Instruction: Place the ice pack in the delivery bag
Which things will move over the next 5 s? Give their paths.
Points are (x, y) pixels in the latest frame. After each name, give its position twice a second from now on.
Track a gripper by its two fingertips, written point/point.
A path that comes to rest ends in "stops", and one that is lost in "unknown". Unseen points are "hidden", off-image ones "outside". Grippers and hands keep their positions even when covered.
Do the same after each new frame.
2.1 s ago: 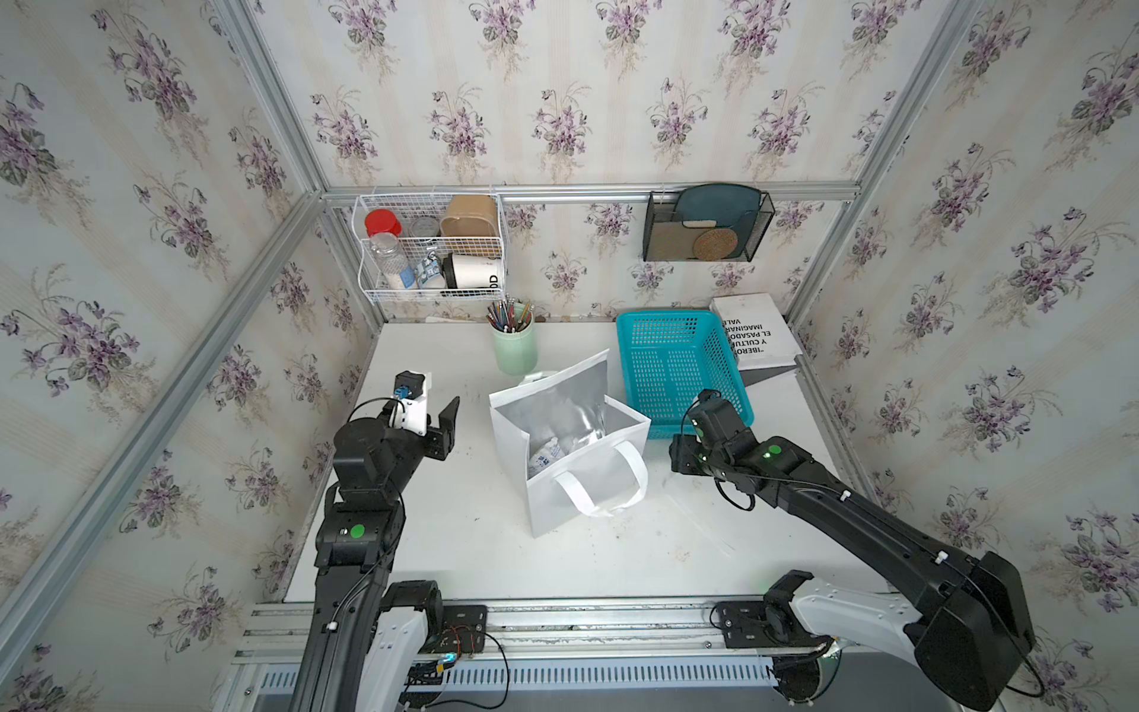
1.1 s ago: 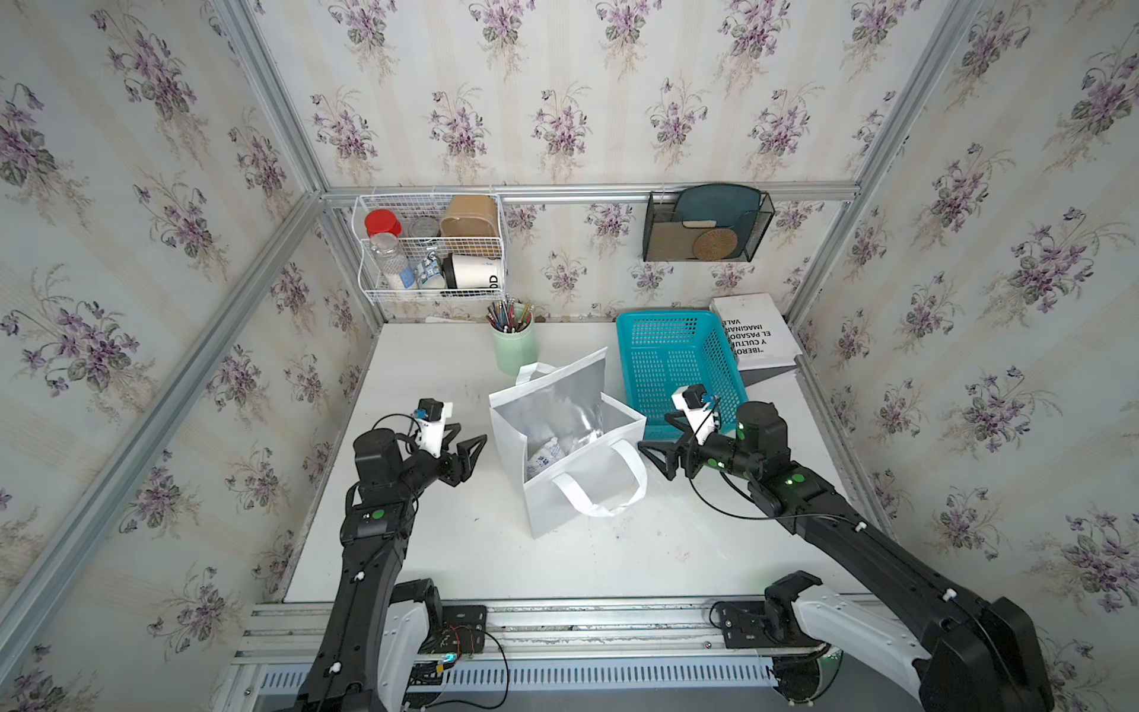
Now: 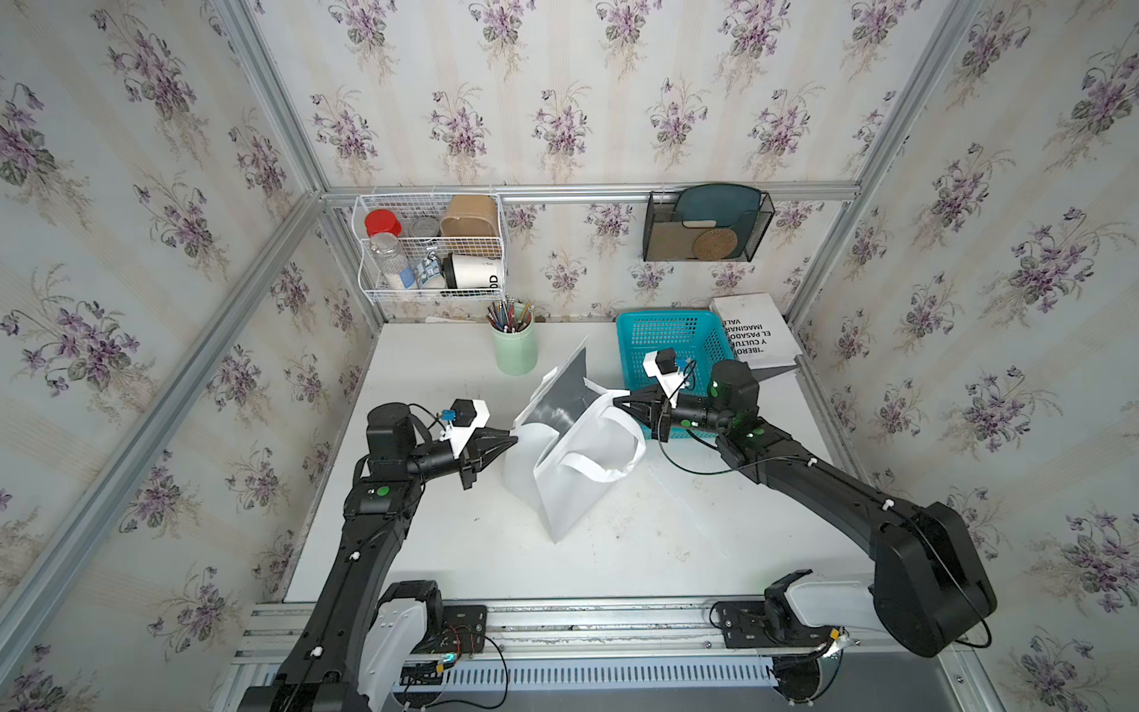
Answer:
white insulated delivery bag: (571, 447) (578, 436) (578, 438) (575, 434) (568, 416) (564, 433) stops
robot's left gripper: (516, 435)/(517, 439) (515, 423)/(523, 448) (502, 434)/(520, 457) (544, 430)/(545, 433) (527, 420)/(527, 421) (540, 445)/(540, 446) (530, 431)/(530, 432) (510, 427)/(529, 456) (438, 387)/(473, 389) (499, 376)/(522, 374) (532, 384)/(550, 385)
robot's right gripper: (615, 400)/(615, 399) (610, 391)/(611, 390) (602, 392)/(603, 391) (610, 392)/(611, 391) (615, 383)/(616, 383) (602, 381)/(603, 381) (647, 369)/(681, 364) (657, 425)/(686, 416) (697, 377)/(738, 364) (652, 427)/(671, 422) (579, 407)/(595, 398)

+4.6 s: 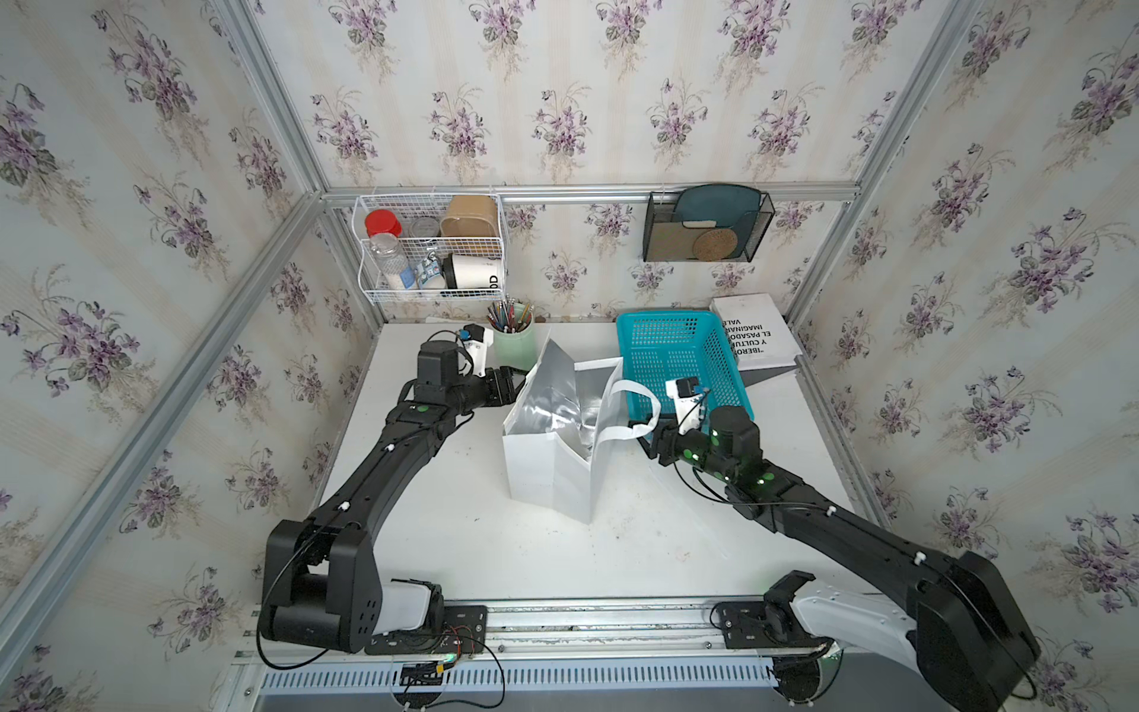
robot's left gripper: (509, 376)/(530, 375) (537, 392)/(556, 393) (551, 394)/(571, 395) (524, 386)/(549, 387) (471, 367)/(504, 371) (508, 361)/(538, 374) (478, 406)/(512, 426) (509, 430)/(523, 440) (515, 391)/(516, 392) (520, 393)/(524, 402) (507, 416)/(521, 443)
robot's right gripper: (629, 423)/(647, 417) (577, 407)/(592, 398) (573, 413)/(588, 402) (579, 419)/(595, 403) (613, 439)/(638, 409) (633, 394)/(655, 358) (607, 381)/(613, 349) (603, 381)/(603, 369) (617, 385)/(617, 383) (632, 401)/(633, 400) (621, 384)/(622, 383)

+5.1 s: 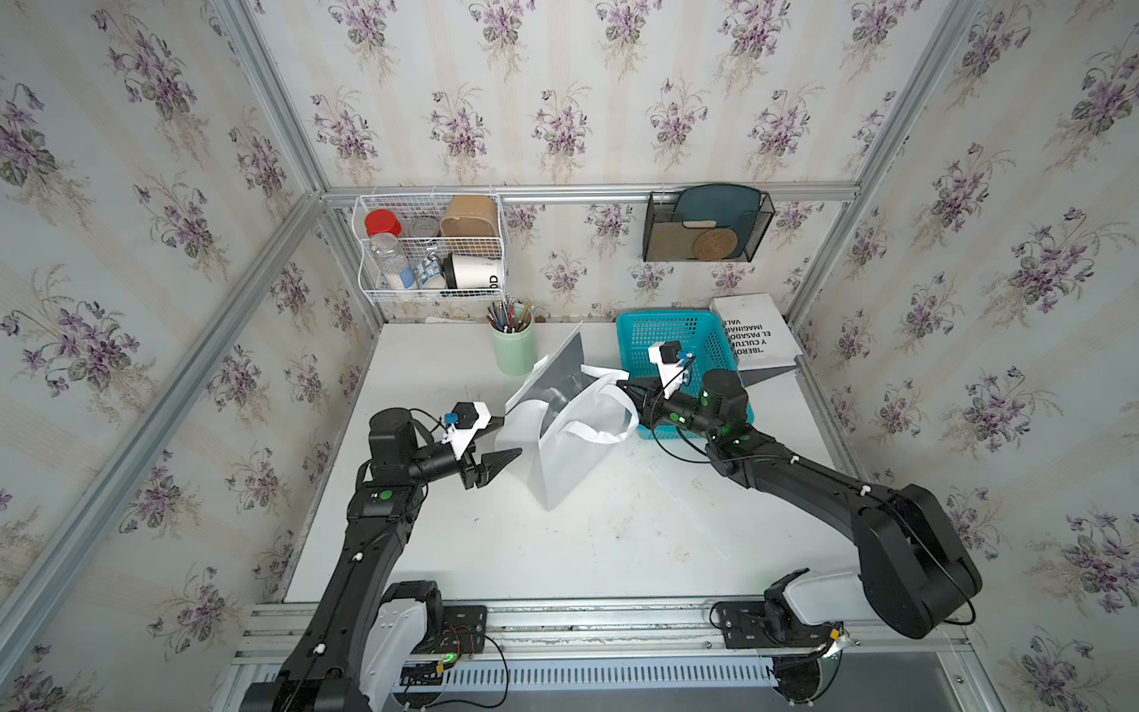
robot's left gripper: (506, 421)/(520, 449) (514, 420)/(530, 449) (510, 418)/(510, 419) (512, 417)/(512, 418) (513, 417)/(514, 417) (513, 417)/(514, 418) (517, 417)/(518, 418) (523, 426)/(524, 426) (517, 409)/(528, 427) (512, 416)/(528, 442) (509, 418)/(528, 437)
robot's right gripper: (618, 383)/(619, 382) (598, 384)/(599, 383) (603, 383)/(620, 373) (633, 389)/(665, 350) (564, 442)/(562, 403) (560, 442)/(558, 422) (554, 427)/(554, 425) (534, 397)/(535, 396) (531, 407)/(532, 405) (527, 406)/(528, 404) (519, 417)/(519, 415)

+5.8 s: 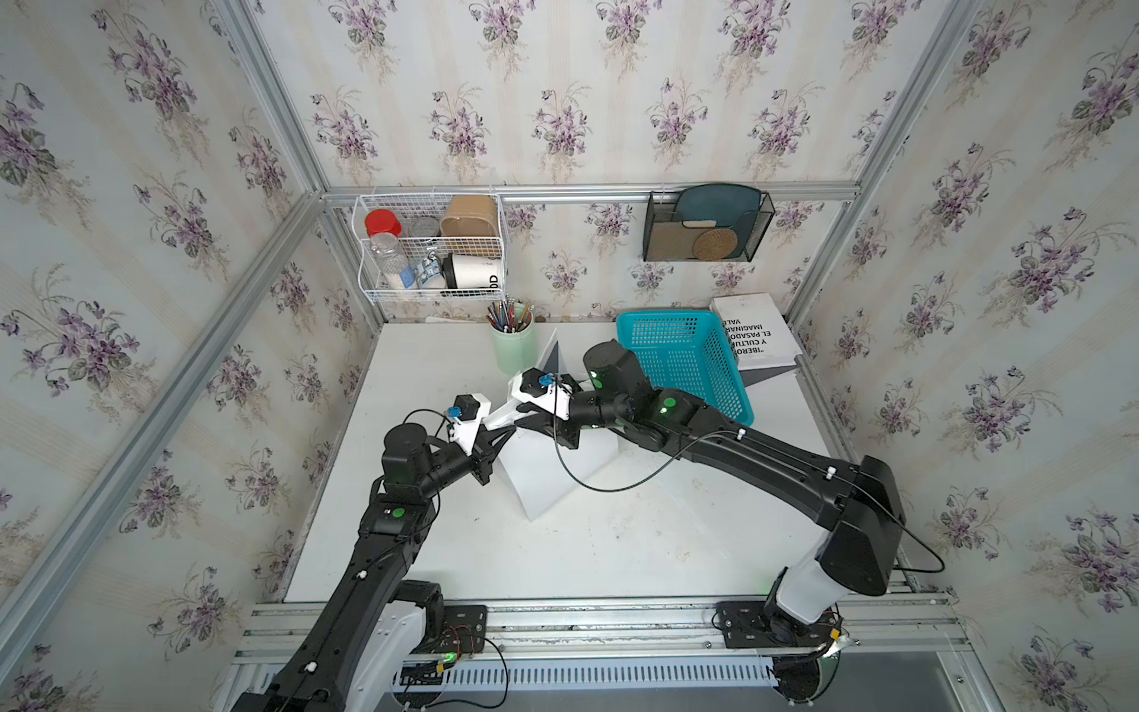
white insulated delivery bag: (553, 433) (553, 434) (553, 436) (550, 436) (546, 437) (551, 444) (559, 461) stops
robot's left gripper: (513, 426)/(514, 426) (503, 414)/(504, 415) (514, 425)/(514, 426) (514, 422)/(514, 423) (520, 430)/(520, 431) (525, 439)/(525, 440) (536, 458)/(536, 460) (533, 467)/(533, 469) (526, 457)/(527, 465) stops
robot's right gripper: (517, 421)/(520, 408) (614, 424)/(636, 382) (602, 403)/(622, 364) (591, 404)/(591, 361) (582, 378)/(580, 340) (581, 383)/(581, 382) (607, 416)/(607, 413) (590, 426)/(590, 424) (597, 432)/(599, 425) (602, 432)/(615, 392) (600, 413)/(597, 370)

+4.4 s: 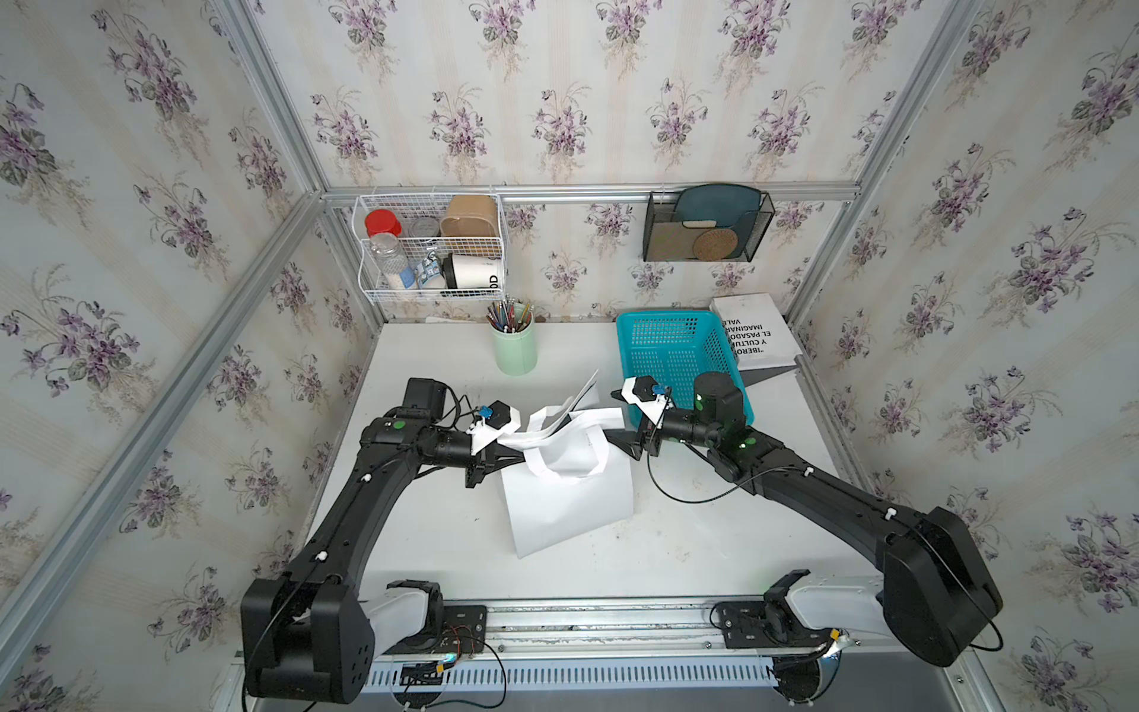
white insulated delivery bag: (566, 472) (564, 468) (564, 468) (562, 468) (562, 466) (561, 464) (561, 460) (562, 453) (559, 447) stops
robot's left gripper: (529, 456)/(529, 457) (528, 455)/(528, 456) (527, 453)/(527, 454) (524, 449)/(524, 450) (521, 441)/(521, 443) (521, 441)/(521, 442) (520, 436)/(521, 437) (515, 431)/(515, 432) stops
robot's right gripper: (600, 433)/(612, 395) (600, 412)/(598, 368) (595, 413)/(588, 381) (597, 413)/(595, 406) (606, 420)/(606, 413) (590, 423)/(587, 395) (585, 415)/(584, 404) (594, 409)/(594, 408) (592, 410)/(594, 399) (578, 397)/(579, 377) (572, 398)/(570, 379)

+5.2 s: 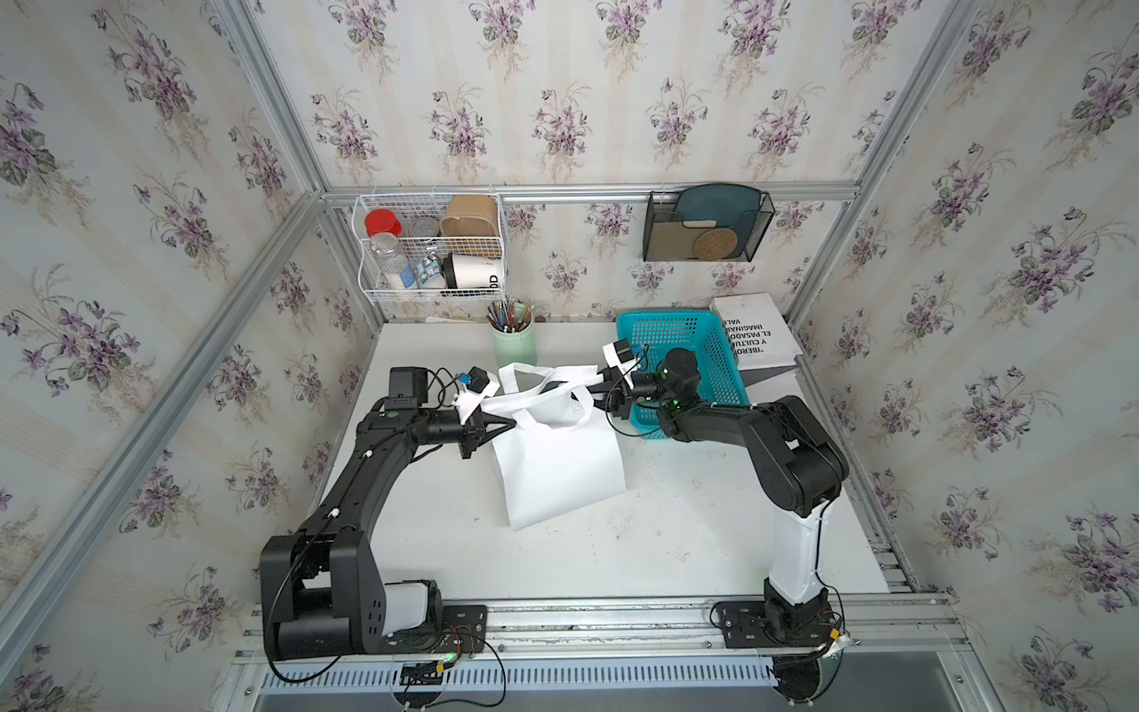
robot's left gripper: (515, 423)/(515, 424) (507, 419)/(513, 429) (489, 420)/(499, 436) (491, 361)/(505, 382) (512, 393)/(529, 425) (486, 398)/(516, 419) (481, 380)/(510, 397) (511, 392)/(523, 409) (517, 407)/(518, 408) (512, 410)/(512, 412) (513, 418)/(513, 419)
robot's right gripper: (572, 395)/(571, 390) (583, 396)/(583, 394) (584, 396)/(585, 394) (585, 398)/(585, 396) (587, 399)/(587, 397) (587, 397)/(587, 396) (587, 397)/(587, 396) (586, 399)/(586, 397) (586, 397)/(586, 395) (587, 402)/(590, 384) (605, 401)/(611, 368)

